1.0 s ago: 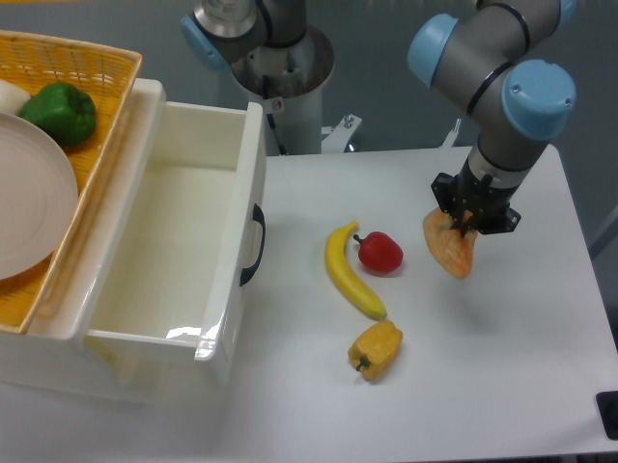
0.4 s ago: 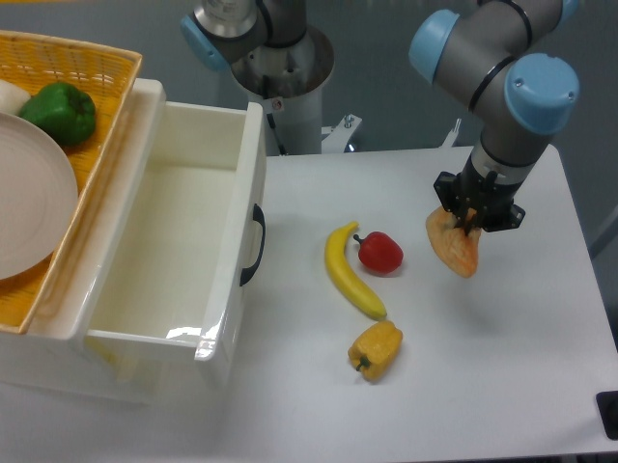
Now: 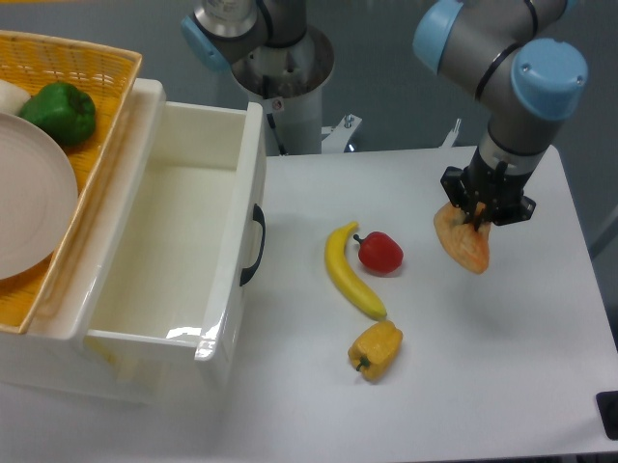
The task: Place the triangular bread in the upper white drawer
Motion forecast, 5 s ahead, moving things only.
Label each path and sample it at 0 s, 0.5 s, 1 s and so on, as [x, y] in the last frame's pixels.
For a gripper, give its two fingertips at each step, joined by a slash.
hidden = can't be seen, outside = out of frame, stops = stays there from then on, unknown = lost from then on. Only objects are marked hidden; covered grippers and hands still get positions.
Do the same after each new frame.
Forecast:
triangular bread: [462, 238] [466, 221] [460, 198] [441, 178] [408, 175] [343, 183] [273, 195] [230, 202] [212, 208] [190, 227] [133, 265]
gripper: [469, 227]/[469, 227] [474, 206]/[474, 206] [466, 183]/[466, 183] [448, 162]/[448, 162] [421, 157]/[421, 157] [347, 169]/[347, 169] [279, 181]/[279, 181] [235, 188]/[235, 188] [220, 194]/[220, 194] [221, 204]/[209, 200] [245, 214]/[183, 193]

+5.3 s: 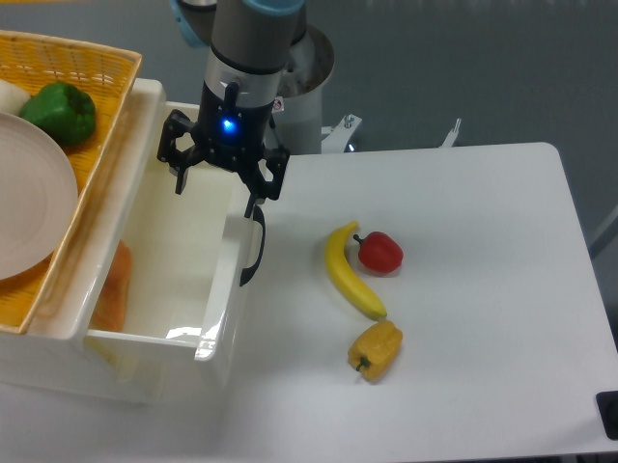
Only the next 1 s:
gripper: [245, 212]/[183, 191] [303, 219]/[238, 203] [365, 217]/[302, 207]

